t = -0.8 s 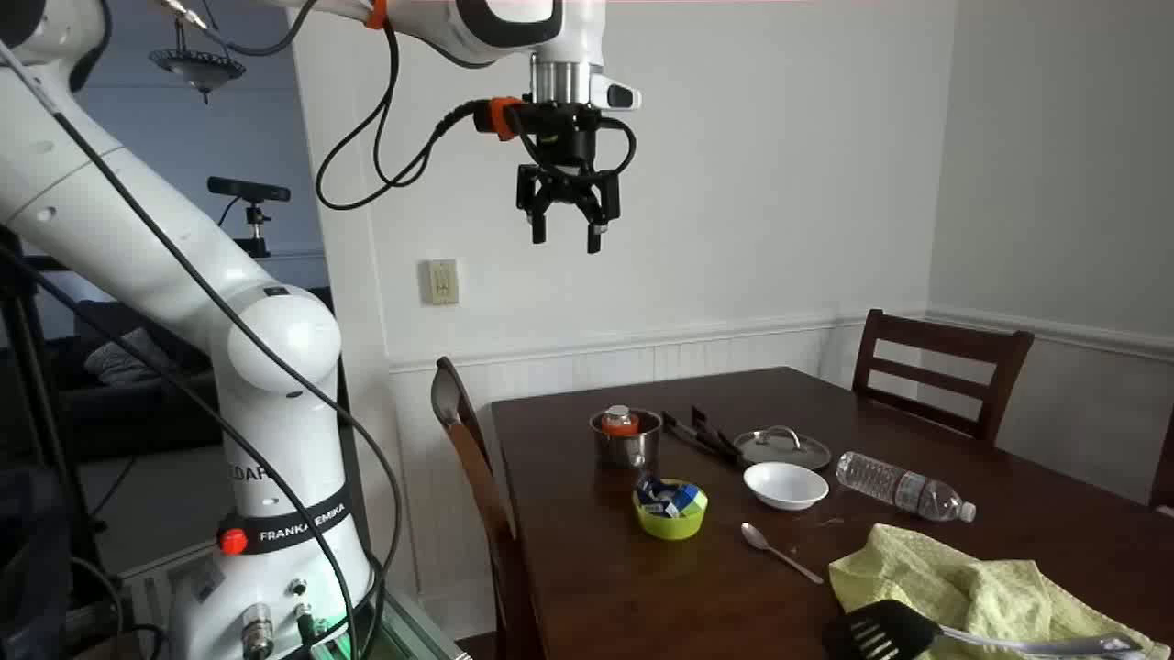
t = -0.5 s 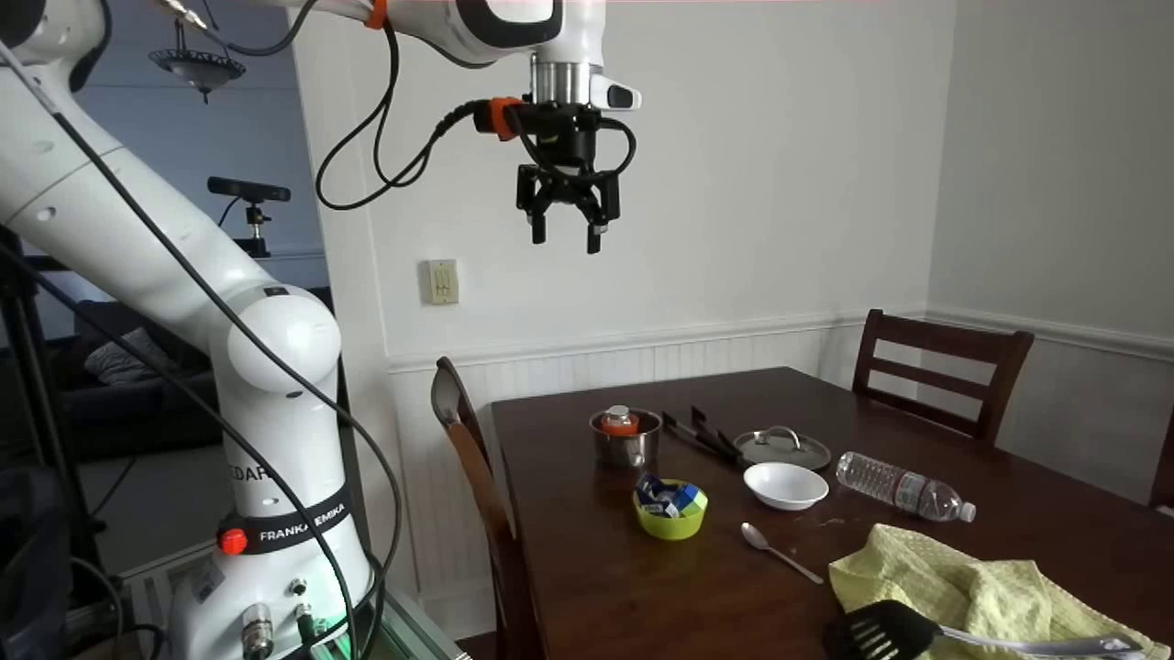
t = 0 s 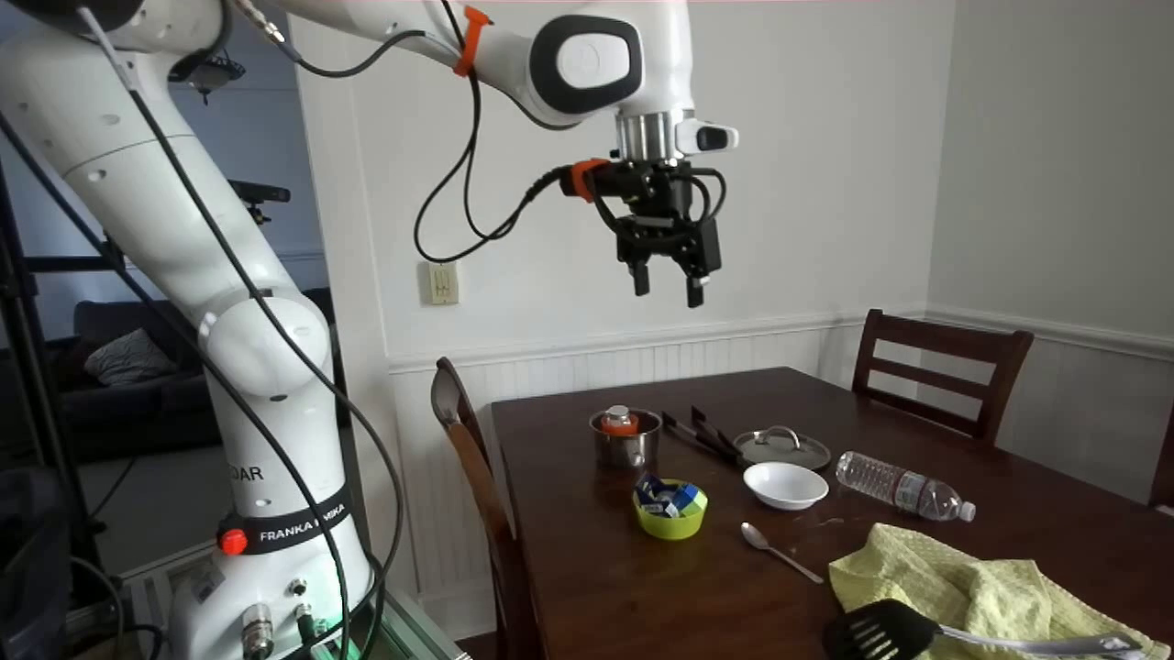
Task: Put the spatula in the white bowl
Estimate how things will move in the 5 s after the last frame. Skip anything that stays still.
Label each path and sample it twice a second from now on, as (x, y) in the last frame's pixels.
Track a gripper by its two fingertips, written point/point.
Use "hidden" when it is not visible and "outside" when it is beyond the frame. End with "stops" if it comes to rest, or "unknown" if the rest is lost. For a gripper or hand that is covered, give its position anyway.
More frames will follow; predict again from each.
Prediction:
black slotted spatula with silver handle: (961, 638) (961, 638) (961, 638) (961, 638) (961, 638) (961, 638) (961, 638) (952, 620) (932, 581) (912, 542) (871, 494)
gripper: (698, 308)/(649, 298) (818, 450)/(764, 424) (849, 482)/(792, 453) (923, 573)/(879, 524) (958, 628)/(918, 573) (953, 622)/(912, 567) (956, 654)/(916, 594) (965, 657)/(931, 607) (956, 650)/(945, 633) (956, 597)/(946, 587) (847, 453)/(837, 447)

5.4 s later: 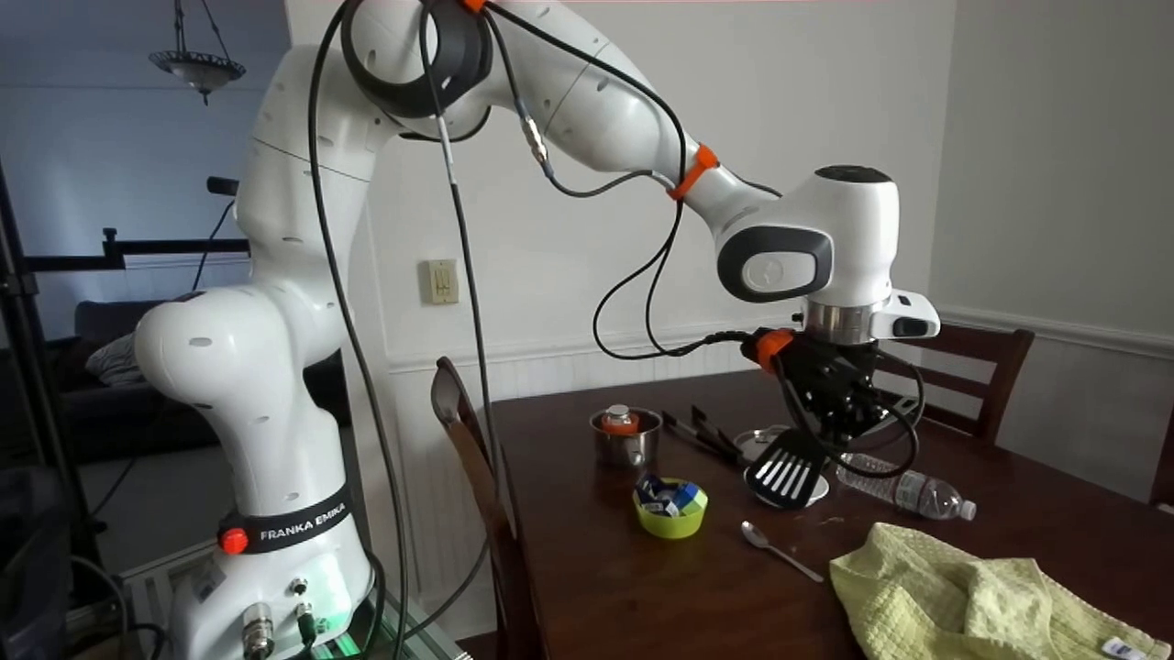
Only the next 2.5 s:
black slotted spatula with silver handle: (824, 447) (831, 410) (825, 419) (817, 435) (806, 447) (802, 457)
gripper: (839, 451)/(829, 446) (842, 415)/(833, 411) (836, 421)/(828, 417) (829, 434)/(822, 430) (811, 448)/(804, 445) (813, 458)/(795, 449)

